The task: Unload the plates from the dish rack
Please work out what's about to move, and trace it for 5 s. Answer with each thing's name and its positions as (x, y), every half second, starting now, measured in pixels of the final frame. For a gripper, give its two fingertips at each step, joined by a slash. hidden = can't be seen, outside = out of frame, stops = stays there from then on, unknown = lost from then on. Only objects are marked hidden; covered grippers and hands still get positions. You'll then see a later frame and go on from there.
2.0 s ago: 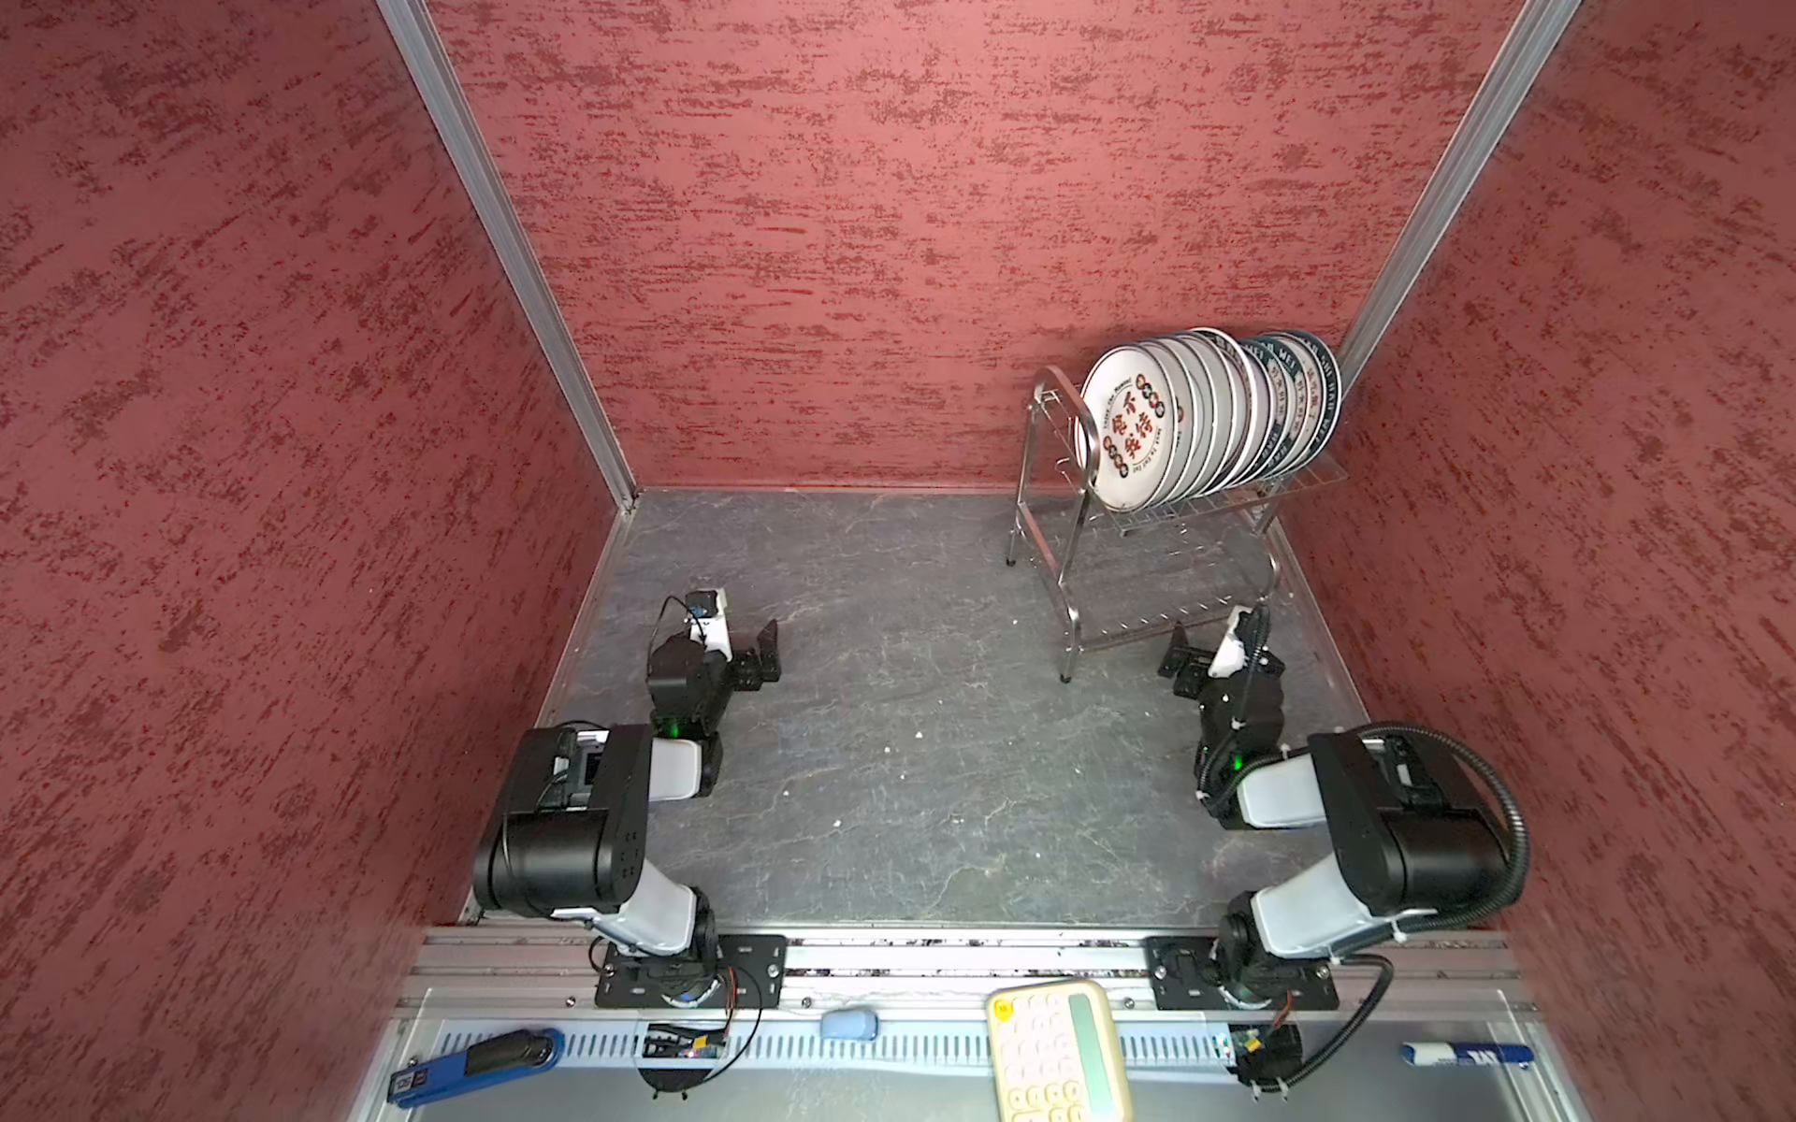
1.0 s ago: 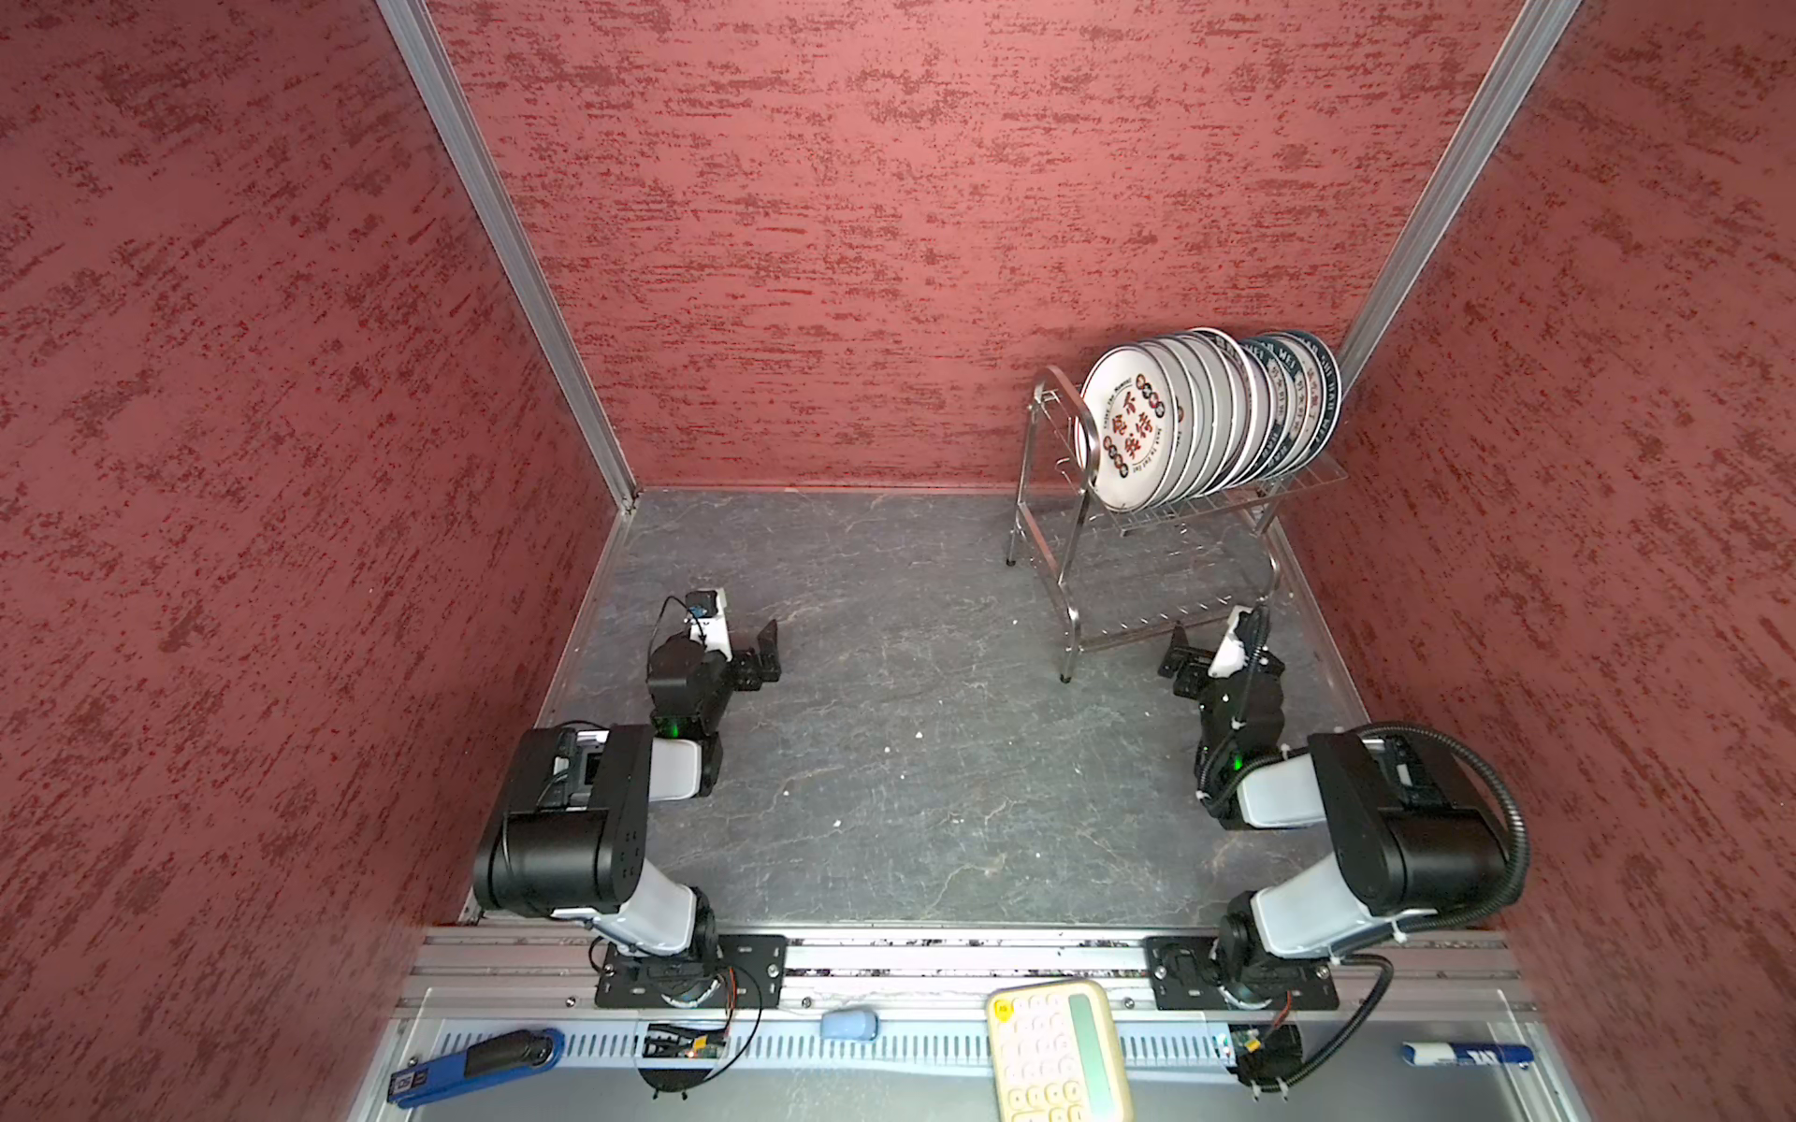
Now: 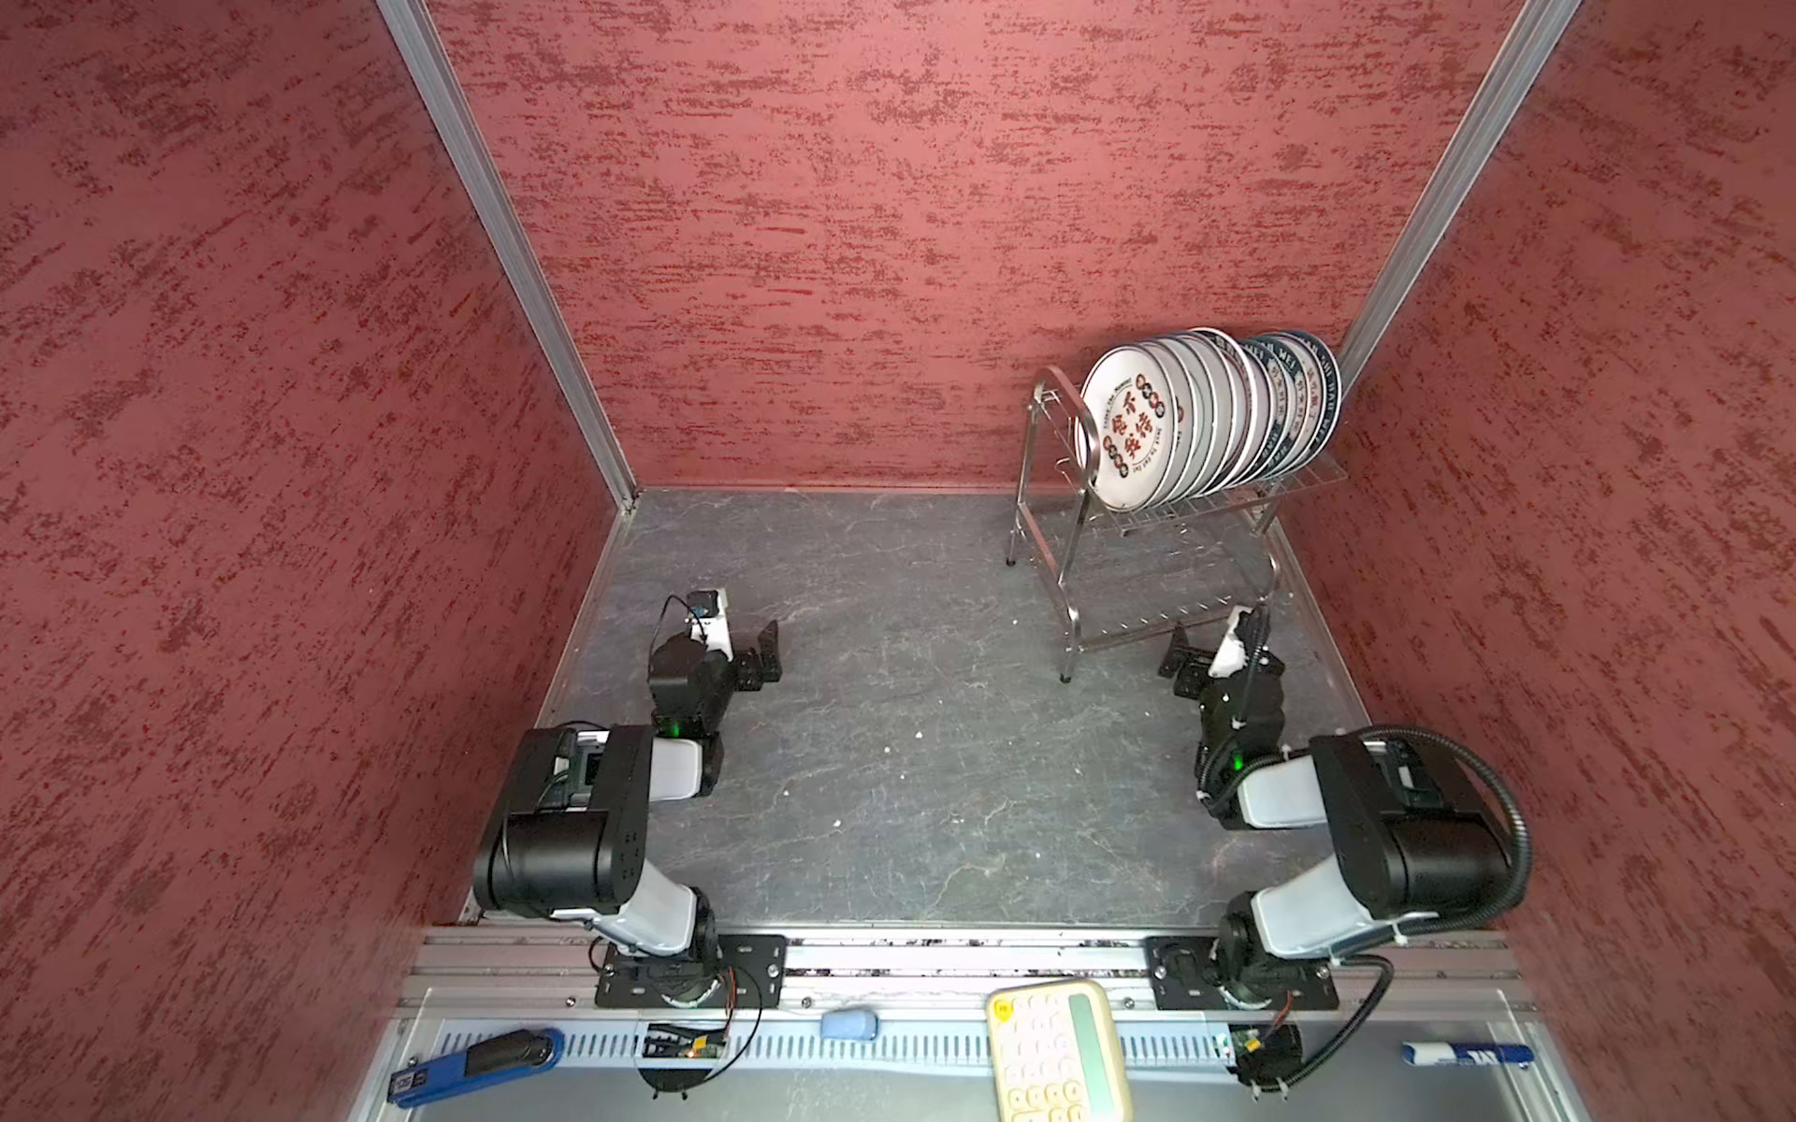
robot's left gripper: (711, 624)/(774, 624) (724, 603)/(791, 606) (737, 600)/(807, 594) (757, 652)/(826, 635) (825, 665)/(892, 657) (926, 665)/(994, 674) (957, 662)/(1025, 674) (963, 656)/(1032, 669) (966, 663)/(1033, 676) (1005, 656)/(1073, 670) (1011, 628)/(1077, 637)
robot's right gripper: (1182, 625)/(1250, 641) (1200, 594)/(1273, 611) (1213, 588)/(1279, 622) (1192, 601)/(1259, 633) (1228, 625)/(1289, 664) (1244, 594)/(1299, 636) (1252, 563)/(1306, 596) (1240, 561)/(1283, 581) (1242, 563)/(1271, 577) (1240, 566)/(1257, 573) (1229, 566)/(1246, 573)

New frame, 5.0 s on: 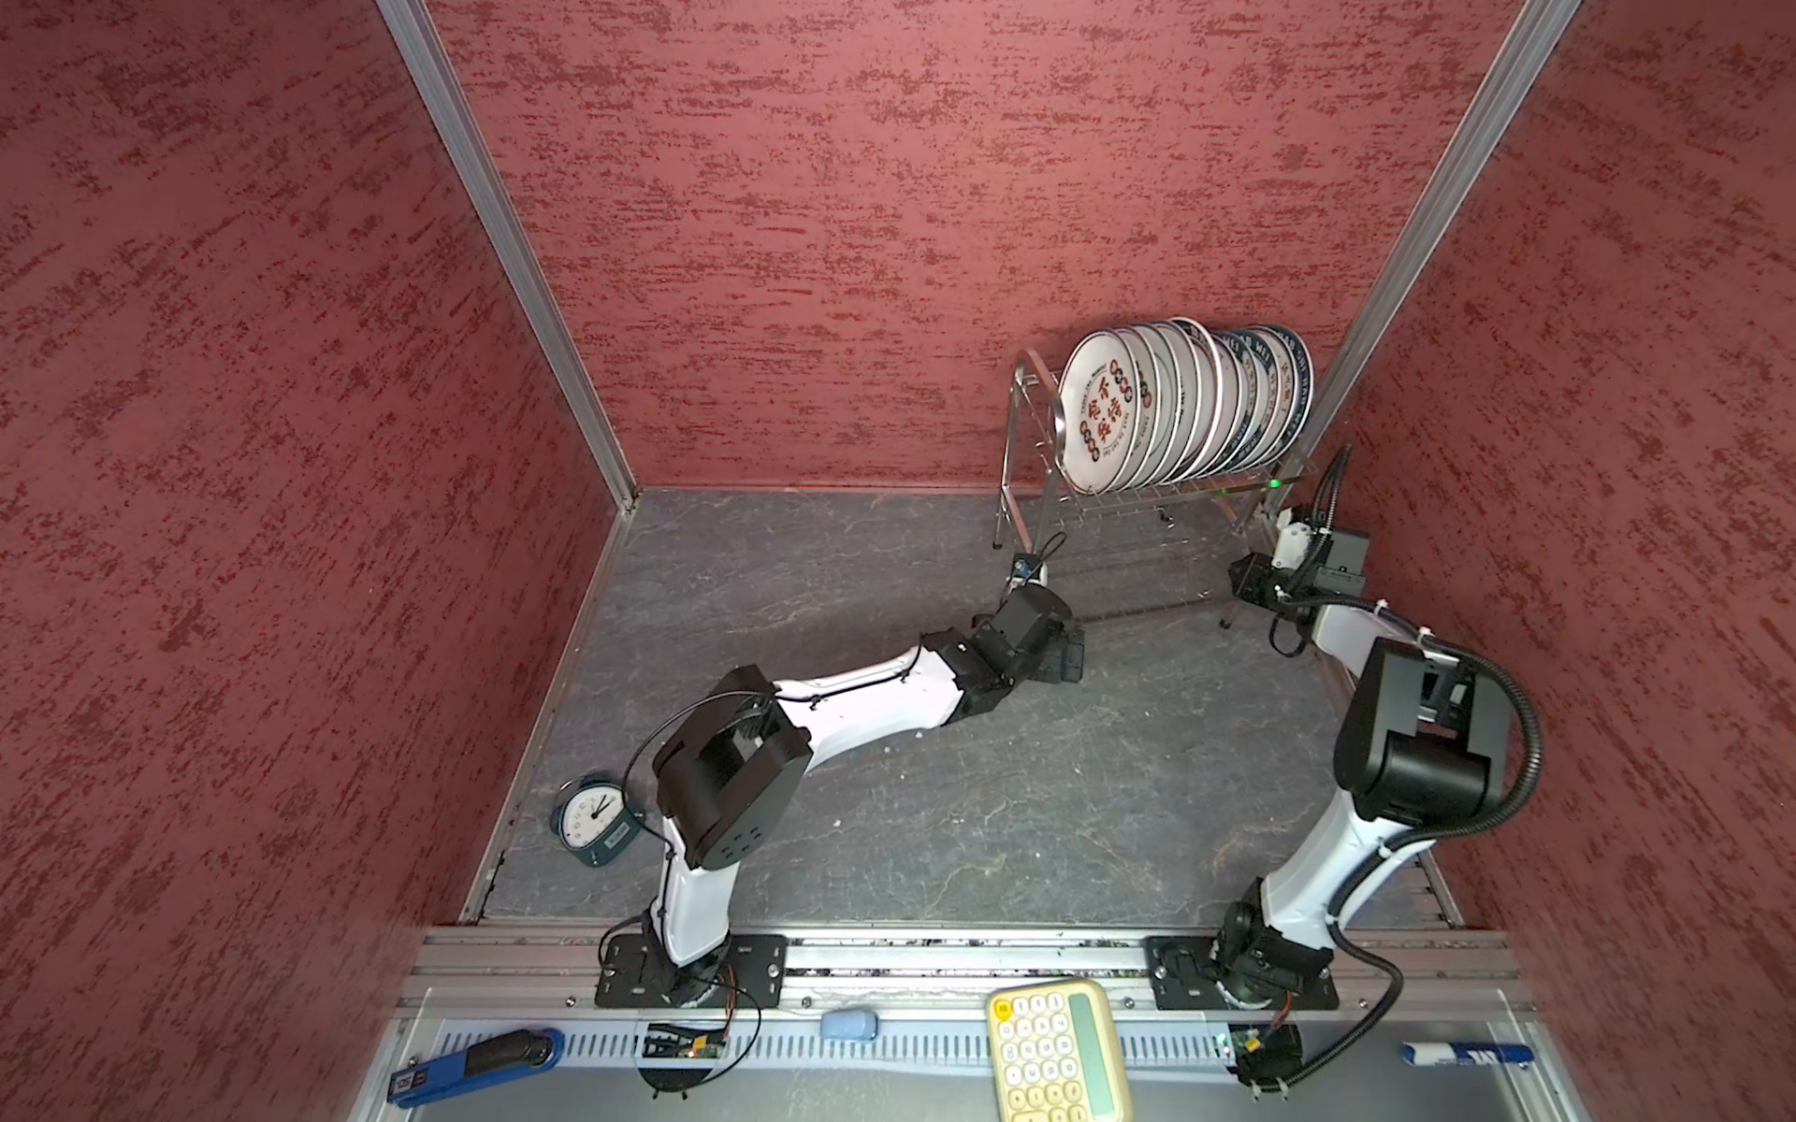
metal dish rack with plates: (1151, 482) (1151, 482) (1151, 482) (1151, 482) (1153, 478) (1143, 479) (1104, 486) (1027, 497) (931, 511) (845, 525) (794, 534)
white plate with green lettered rim: (1269, 396) (1269, 396) (1269, 396) (1269, 396) (1273, 396) (1263, 396) (1218, 398) (1135, 404) (1036, 411) (944, 421) (892, 430)
robot's left gripper: (1011, 628)/(1077, 637) (1013, 602)/(1068, 609) (1038, 592)/(1078, 598) (1043, 601)/(1068, 606) (1042, 599)/(1052, 601) (1037, 602)/(1047, 603) (1006, 614)/(1017, 615) (938, 638)/(949, 638) (863, 666)/(873, 664) (786, 690)/(795, 686) (741, 710)/(750, 705)
robot's right gripper: (1229, 566)/(1246, 573) (1228, 566)/(1246, 573) (1228, 566)/(1246, 574) (1228, 566)/(1246, 573) (1228, 568)/(1243, 573) (1225, 570)/(1238, 574) (1190, 569)/(1202, 572) (1120, 577)/(1132, 578) (1044, 583)/(1056, 582) (972, 591)/(985, 589) (931, 599)/(943, 596)

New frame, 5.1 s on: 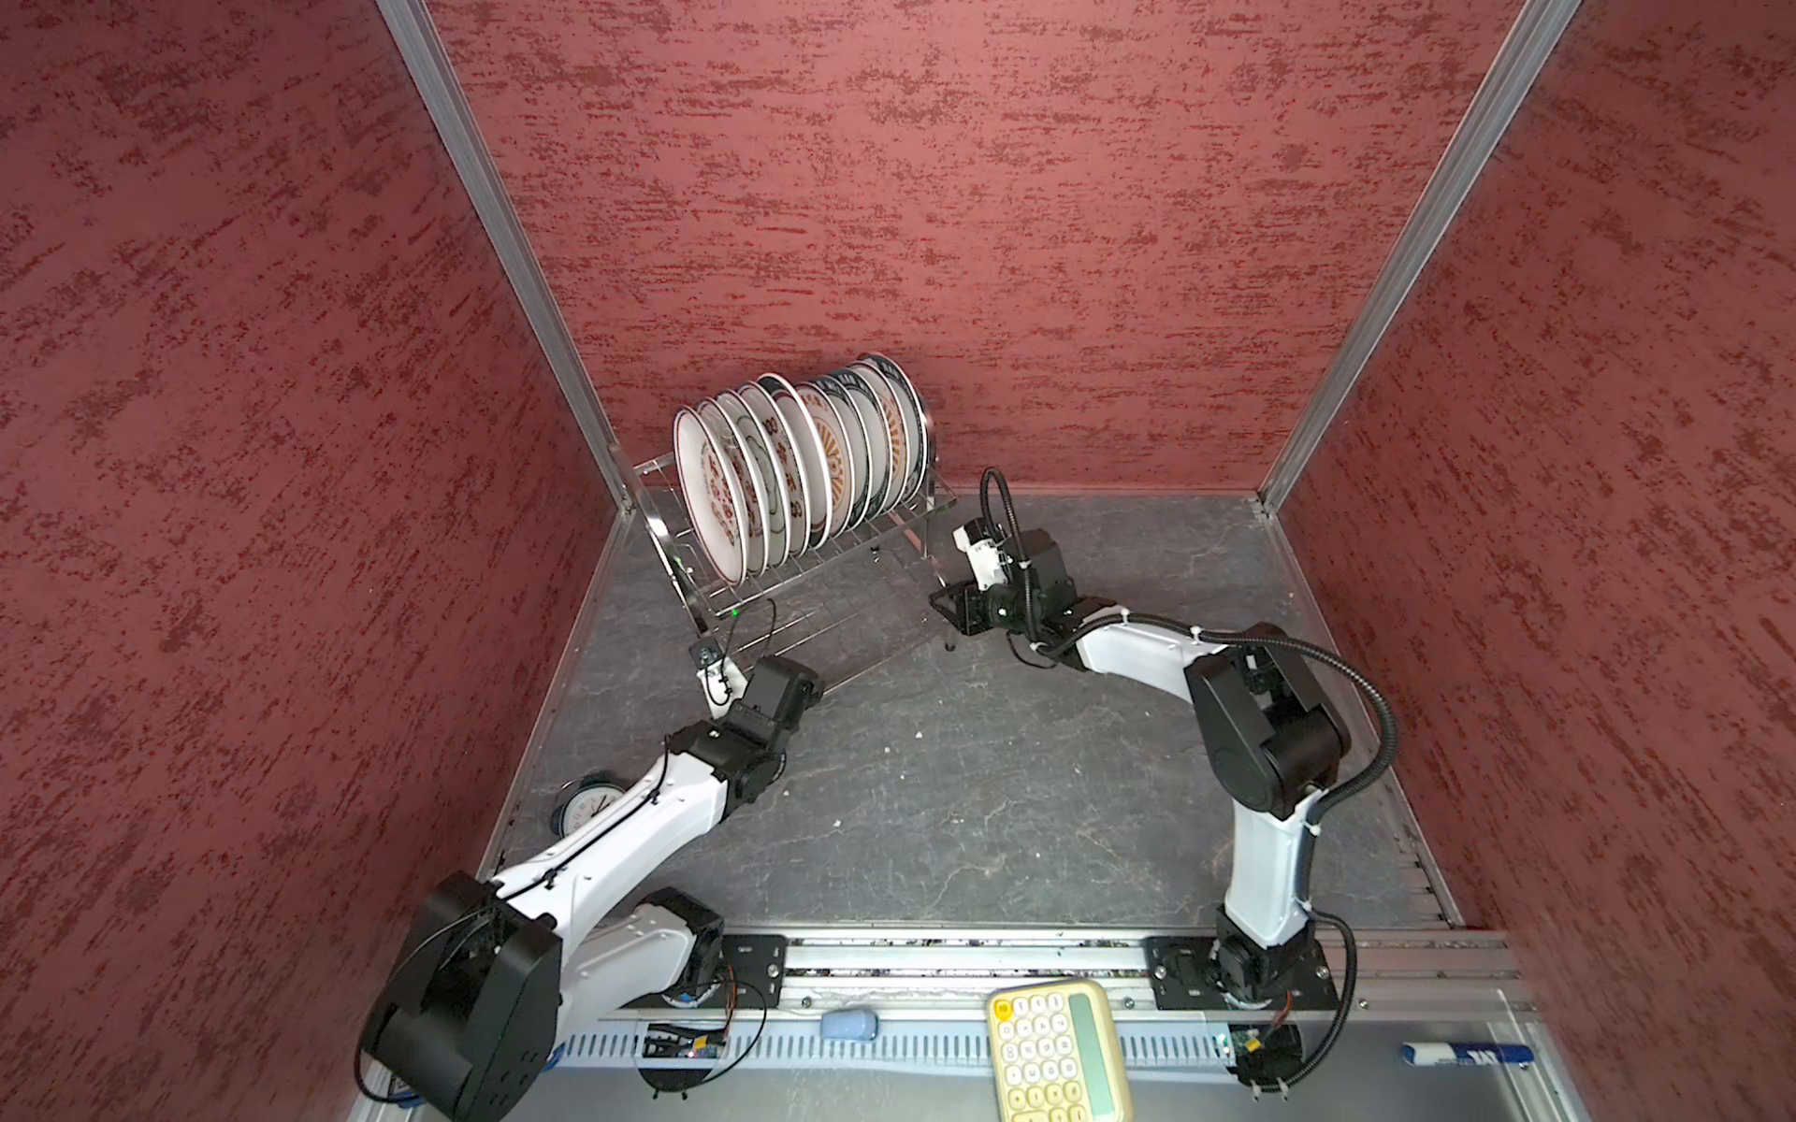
metal dish rack with plates: (786, 536) (744, 553) stops
white plate with green lettered rim: (884, 432) (845, 447) stops
robot's left gripper: (738, 713)/(747, 708) (699, 752)/(708, 745) (700, 756)/(715, 743) (707, 776)/(741, 743) (685, 807)/(736, 759) (696, 815)/(760, 763) (790, 791)/(865, 771) (852, 760)/(923, 755) (848, 769)/(918, 760) stops
robot's right gripper: (929, 600)/(941, 597) (897, 617)/(910, 613) (899, 626)/(919, 624) (909, 629)/(939, 629) (913, 612)/(948, 610) (926, 615)/(972, 612) (998, 590)/(1052, 592) (961, 508)/(1017, 482) (917, 470)/(959, 442) (883, 439)/(913, 417) (876, 441)/(896, 428)

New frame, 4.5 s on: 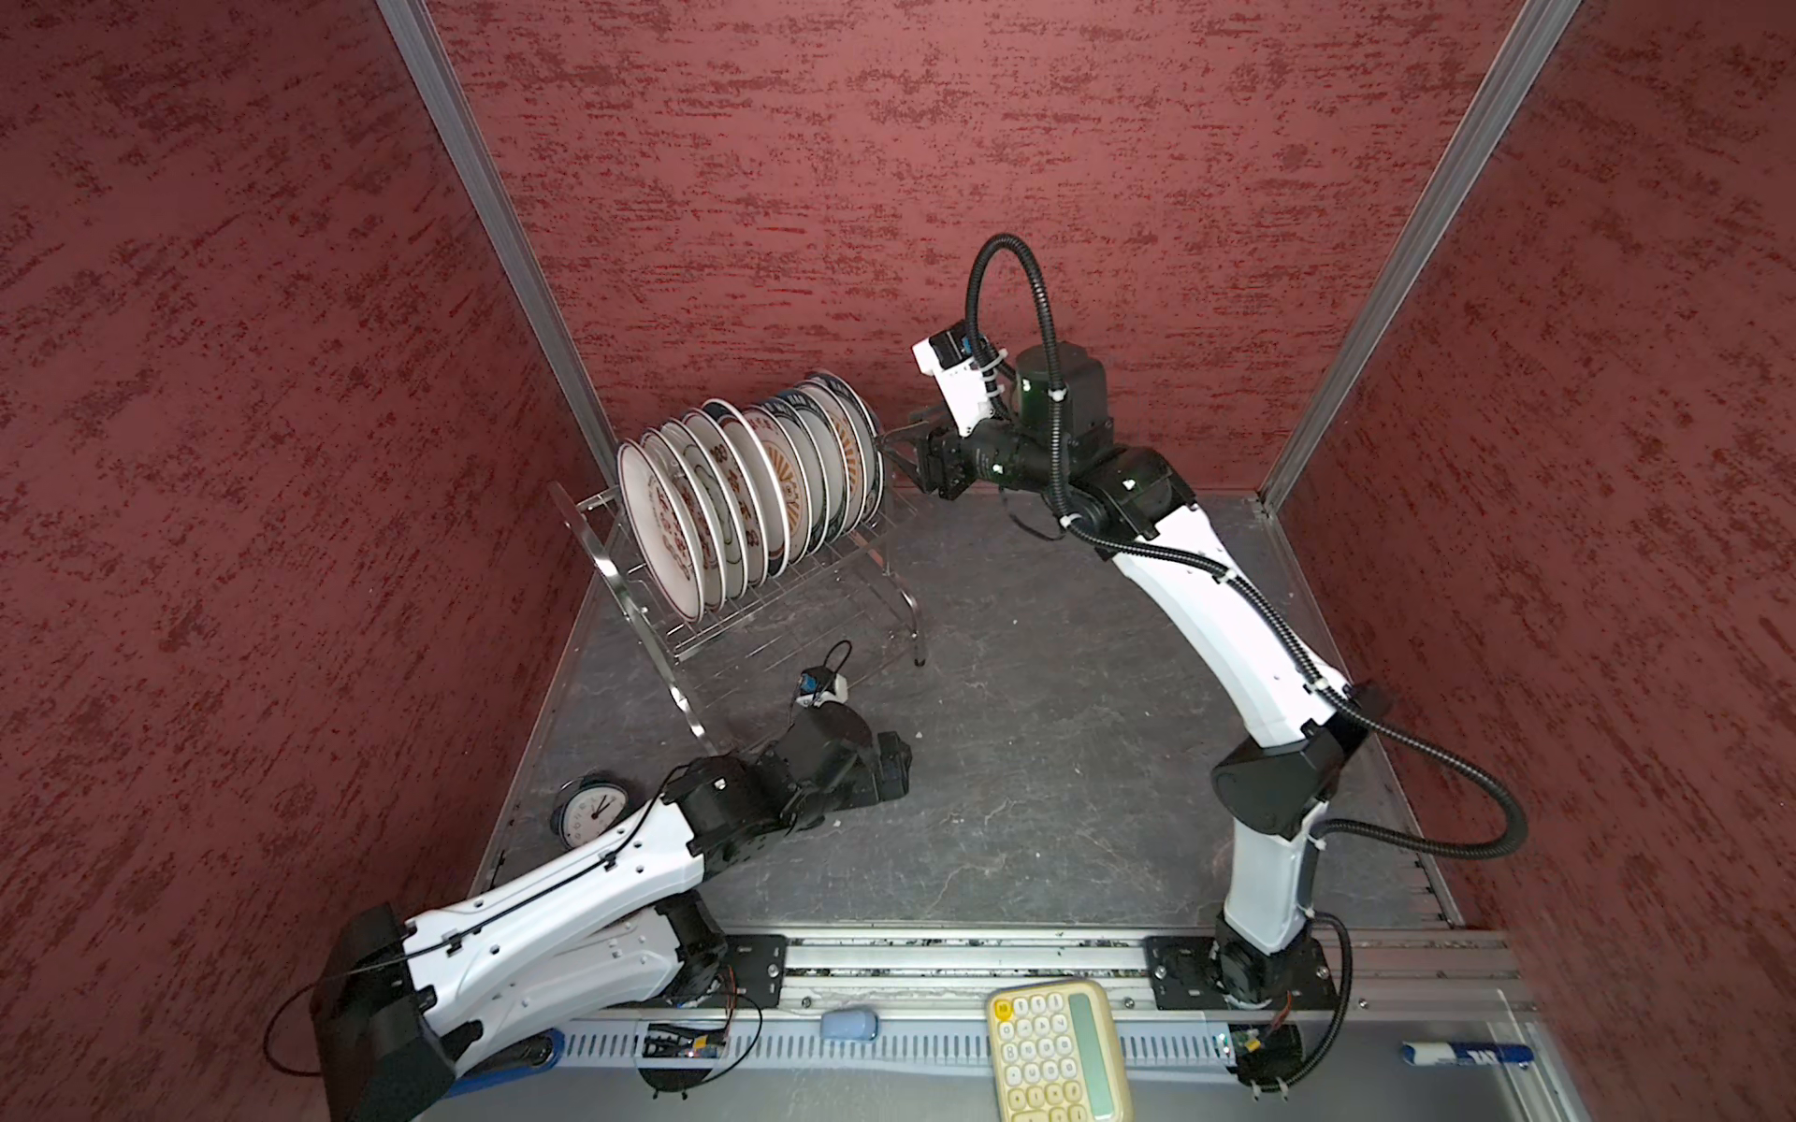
robot's left gripper: (840, 766)/(909, 754) (836, 768)/(905, 757) (833, 765)/(902, 754) (827, 768)/(896, 757) (825, 768)/(894, 757) (819, 762)/(889, 750) (835, 734)/(899, 724) (848, 709)/(907, 699) (862, 689)/(919, 681) (874, 669)/(928, 662) (872, 662)/(926, 656)
robot's right gripper: (883, 439)/(913, 417) (876, 441)/(896, 428) (873, 442)/(888, 434) (878, 460)/(890, 455) (873, 458)/(882, 456) (879, 461)/(885, 459) (882, 463)/(887, 461) (882, 475)/(886, 474) (882, 474)/(885, 474) (880, 466)/(883, 466) (868, 458)/(875, 456)

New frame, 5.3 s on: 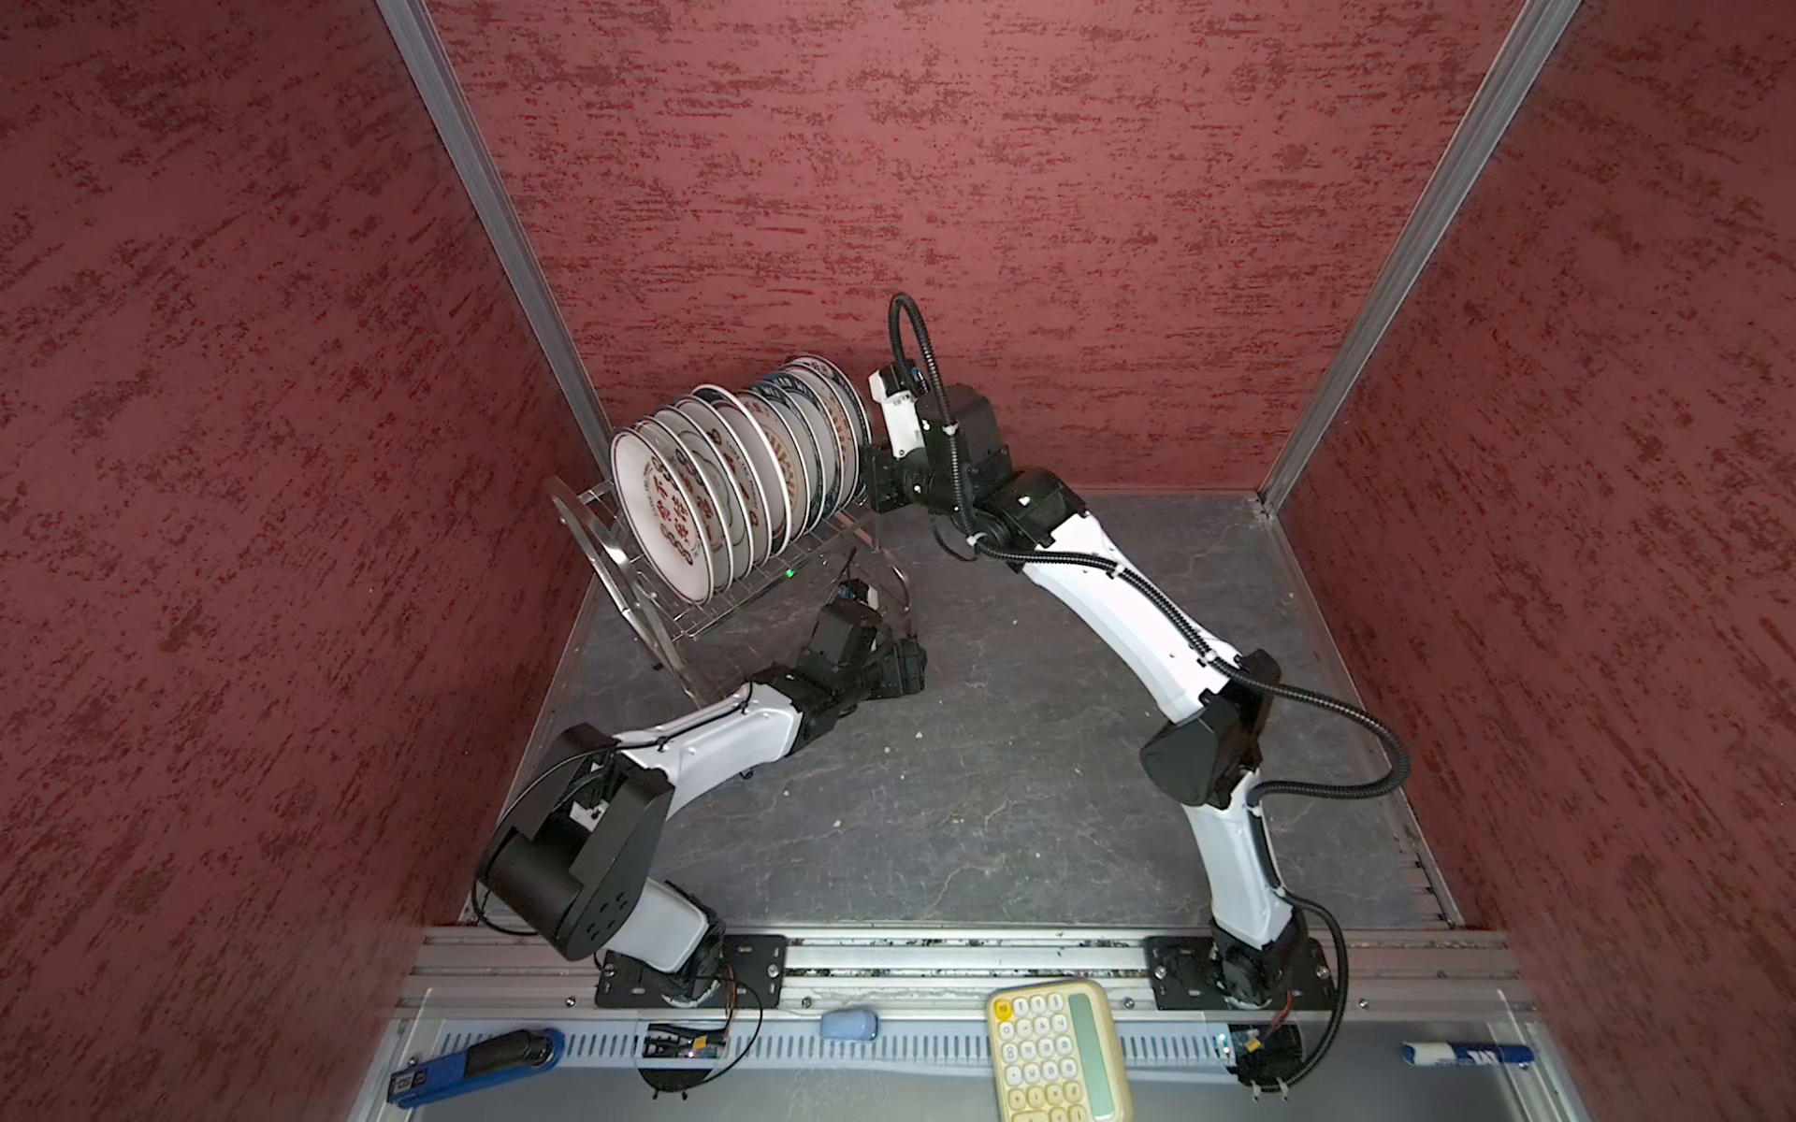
white plate with green lettered rim: (822, 432) (822, 430) (822, 428) (822, 426) (832, 394) (839, 380) (842, 375) (864, 326) (928, 287) (1093, 413) (1097, 592)
robot's left gripper: (868, 662)/(923, 655) (866, 671)/(928, 666) (840, 692)/(905, 684) (826, 704)/(892, 692) (822, 704)/(889, 692) (823, 709)/(890, 696) (815, 714)/(882, 698) (813, 714)/(880, 697) (815, 714)/(882, 696) (833, 708)/(901, 697) (895, 715)/(959, 712)
robot's right gripper: (861, 452)/(872, 449) (857, 437)/(865, 435) (858, 433)/(865, 431) (862, 431)/(868, 429) (874, 407)/(878, 405) (894, 392)/(898, 391) (891, 390)/(895, 389) (911, 352)/(916, 351) (965, 316)/(970, 316) (1139, 434)/(1143, 434) (1139, 627)/(1142, 628)

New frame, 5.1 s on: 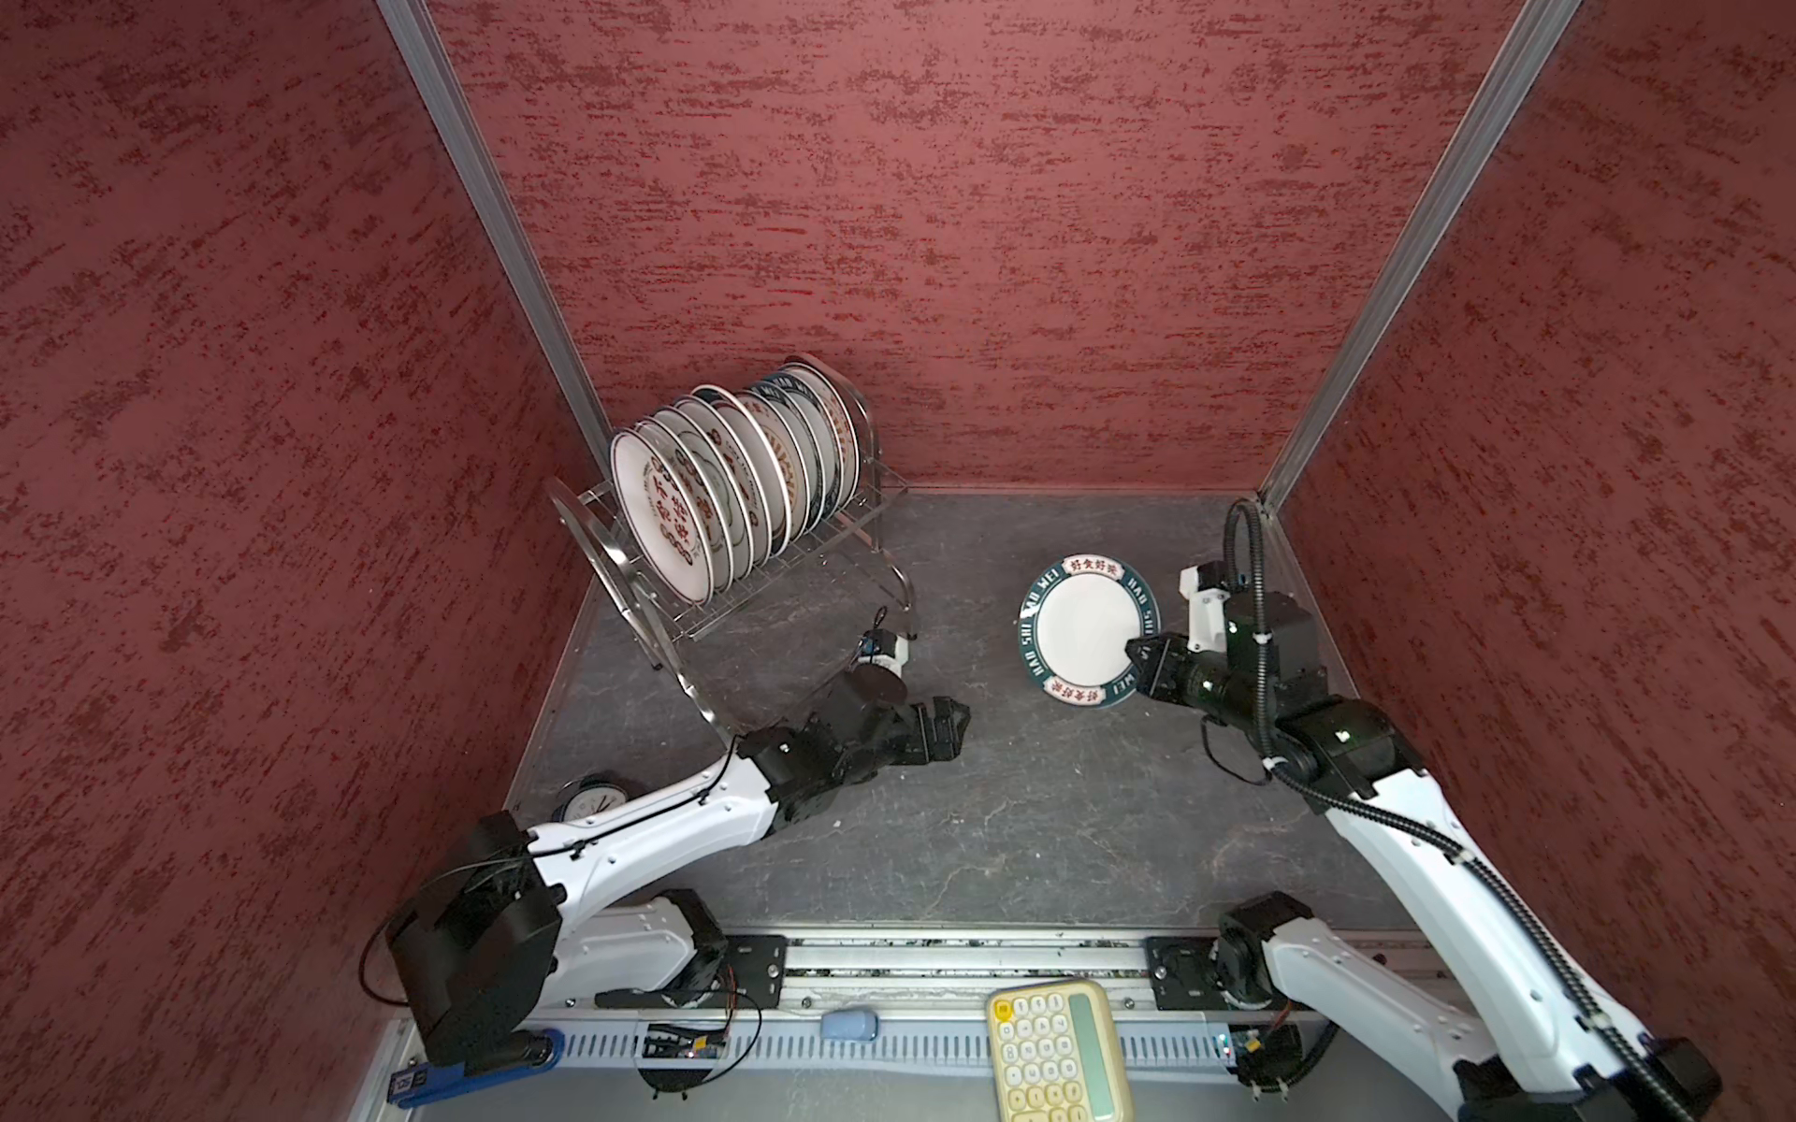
white plate with green lettered rim: (1089, 628) (1027, 670) (1012, 674) (999, 678) (991, 695) (974, 738) (1000, 749) stops
robot's left gripper: (905, 716)/(968, 713) (931, 708)/(982, 702) (945, 698)/(974, 694) (961, 691)/(969, 689) (956, 709)/(961, 708) (942, 756)/(946, 754) (976, 762)/(980, 760) (966, 774)/(978, 768) (946, 785)/(980, 769) (881, 792)/(937, 766) (842, 799)/(902, 766)
robot's right gripper: (1126, 647)/(1130, 648) (1067, 685)/(1069, 686) (1044, 692)/(1045, 693) (1035, 686)/(1036, 688) (1048, 668)/(1070, 688) (1088, 572)/(1129, 591) (1051, 471)/(1101, 478) (947, 425)/(994, 406) (871, 421)/(911, 400) (855, 420)/(886, 407) (856, 419)/(882, 410)

